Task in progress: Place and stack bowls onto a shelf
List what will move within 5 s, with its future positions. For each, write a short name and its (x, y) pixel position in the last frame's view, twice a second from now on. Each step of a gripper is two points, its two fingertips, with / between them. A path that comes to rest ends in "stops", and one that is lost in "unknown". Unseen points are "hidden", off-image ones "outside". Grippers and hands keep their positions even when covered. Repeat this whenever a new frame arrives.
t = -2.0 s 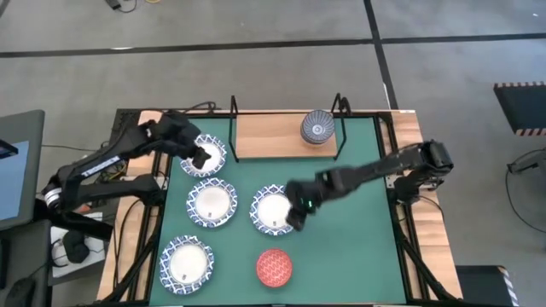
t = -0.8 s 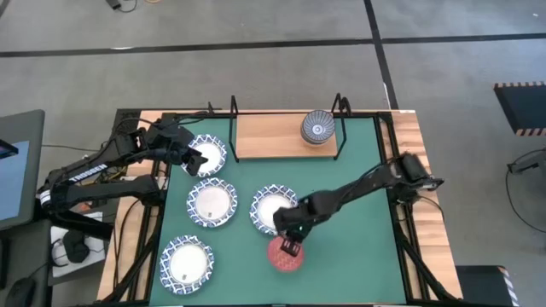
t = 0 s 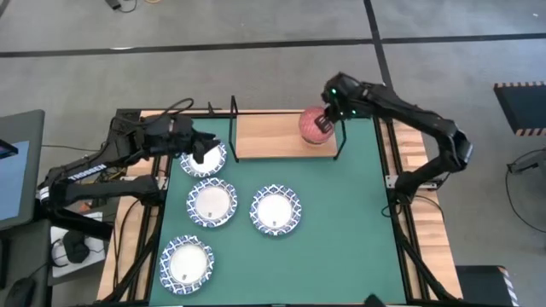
blue-rimmed white bowl: (276, 210) (276, 210) (276, 210) (276, 210) (276, 210) (276, 210) (273, 212) (272, 213) (273, 212) (272, 205) (270, 189)
robot's left gripper: (216, 136)/(220, 140) (221, 141)/(225, 146) (236, 149)/(239, 156) (238, 155)/(240, 162) (246, 164)/(249, 172) (251, 175)/(255, 183) (232, 191)/(236, 199) (232, 190)/(237, 197) (234, 185)/(239, 192) (245, 182)/(249, 191) (251, 164)/(256, 176)
robot's right gripper: (323, 115)/(323, 115) (327, 113)/(330, 111) (315, 117)/(320, 112) (315, 113)/(321, 108) (294, 135)/(298, 128) (284, 186)/(287, 178) (282, 197)/(286, 191) (285, 193)/(287, 190) (284, 198)/(289, 191) (285, 190)/(285, 190) (287, 170)/(287, 169)

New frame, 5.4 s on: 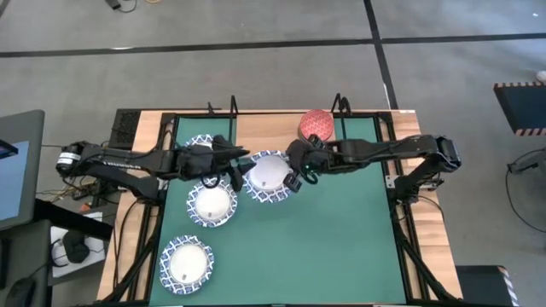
blue-rimmed white bowl: (269, 177) (267, 167) (263, 140) (269, 128) (264, 128) (258, 129) (261, 131) stops
robot's left gripper: (250, 152)/(256, 162) (256, 154)/(257, 156) (249, 121)/(249, 121) (260, 111)/(260, 111) (259, 113)/(259, 113) (254, 115)/(254, 115) (255, 118)/(255, 119) (254, 112)/(257, 117) (249, 112)/(255, 121) (254, 103)/(260, 111) (239, 111)/(246, 119)
robot's right gripper: (286, 162)/(287, 162) (284, 155)/(285, 152) (294, 132)/(300, 126) (300, 135)/(305, 128) (307, 138)/(313, 132) (307, 138)/(312, 132) (306, 139)/(312, 133) (306, 142)/(312, 136) (306, 142)/(312, 136) (307, 138)/(312, 133) (291, 157)/(296, 152)

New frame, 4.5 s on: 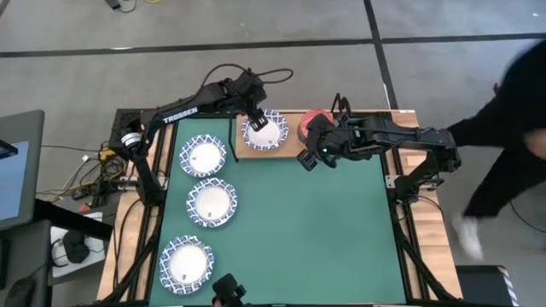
blue-rimmed white bowl: (212, 202) (212, 202) (212, 202) (212, 202) (212, 202) (212, 202) (213, 204) (223, 204) (243, 198) (262, 152) (265, 110)
robot's left gripper: (254, 103)/(260, 111) (239, 111)/(246, 119) (220, 148)/(227, 155) (217, 164)/(223, 172) (204, 173)/(208, 183) (195, 176)/(198, 187) (192, 179)/(195, 189) (192, 177)/(196, 187) (193, 176)/(197, 186) (202, 181)/(207, 191) (213, 192)/(219, 201)
robot's right gripper: (307, 138)/(312, 133) (291, 157)/(296, 152) (270, 169)/(274, 165) (257, 194)/(262, 186) (238, 202)/(247, 196) (228, 201)/(238, 197) (229, 198)/(236, 195) (232, 199)/(232, 198) (252, 188)/(252, 188) (275, 138)/(275, 138) (282, 92)/(282, 91)

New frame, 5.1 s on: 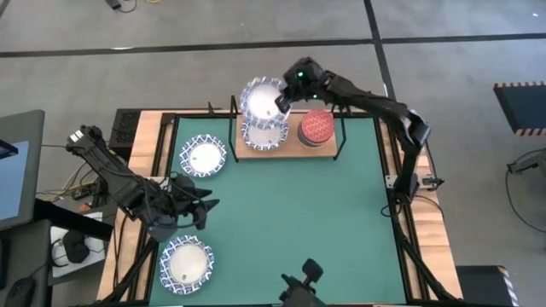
blue-rimmed white bowl: (265, 102) (264, 118) (264, 127) (264, 130) stops
robot's left gripper: (214, 192)/(220, 201) (214, 192)/(220, 200) (215, 189)/(221, 197) (215, 189)/(221, 197) (215, 190)/(221, 198) (206, 189)/(212, 199) (193, 191)/(195, 203) (189, 199)/(188, 212) (186, 201)/(186, 214) stops
robot's right gripper: (279, 92)/(279, 92) (275, 106)/(276, 105) (273, 114)/(274, 113) (272, 114)/(276, 110) (267, 107)/(272, 102) (248, 138)/(253, 132) (237, 170)/(244, 164) (226, 201)/(233, 195) (220, 223)/(226, 217) (206, 240)/(212, 233) (209, 252)/(215, 244)

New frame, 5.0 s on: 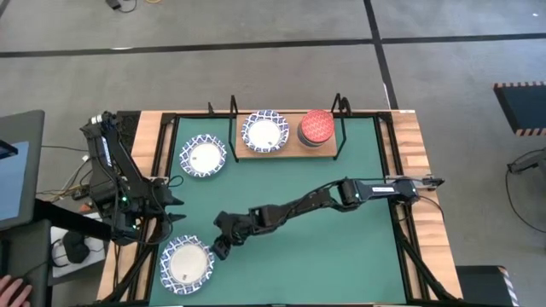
blue-rimmed white bowl: (187, 264) (187, 264) (187, 261) (186, 261) (186, 260) (197, 240) (215, 211) (244, 168) (264, 129) (266, 119) (264, 123)
robot's left gripper: (185, 205)/(186, 217) (186, 203)/(188, 214) (187, 202)/(189, 213) (187, 201)/(189, 213) (188, 201)/(190, 212) (189, 199)/(191, 211) (190, 198)/(193, 209) (193, 191)/(196, 201) (195, 178)/(201, 186) (198, 172)/(205, 179) (204, 172)/(211, 180)
robot's right gripper: (209, 252)/(215, 244) (210, 255)/(216, 247) (214, 258)/(218, 253) (211, 259)/(218, 252) (206, 254)/(211, 249) (211, 251)/(211, 251) (227, 206)/(227, 206) (260, 162)/(260, 162) (281, 119)/(281, 119) (283, 111)/(283, 111) (282, 115)/(282, 115)

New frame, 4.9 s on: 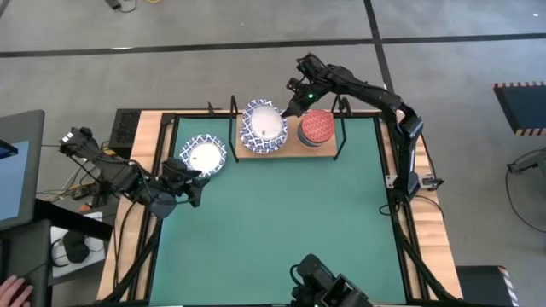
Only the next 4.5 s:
blue-rimmed white bowl: (264, 123) (263, 124) (262, 125) (261, 130) stops
robot's left gripper: (203, 172)/(210, 179) (205, 173)/(212, 181) (208, 171)/(215, 179) (228, 161)/(235, 169) (234, 159)/(241, 167) (226, 158)/(232, 166) (204, 154)/(211, 161) (202, 159)/(207, 167) (199, 167)/(204, 174) (192, 170)/(197, 178)
robot's right gripper: (282, 115)/(282, 115) (280, 119)/(281, 118) (273, 110)/(276, 109) (274, 93)/(279, 88) (271, 109)/(274, 106) (266, 121)/(269, 116) (251, 163)/(252, 158) (255, 158)/(257, 153) (232, 186)/(232, 180) (213, 193)/(212, 183)

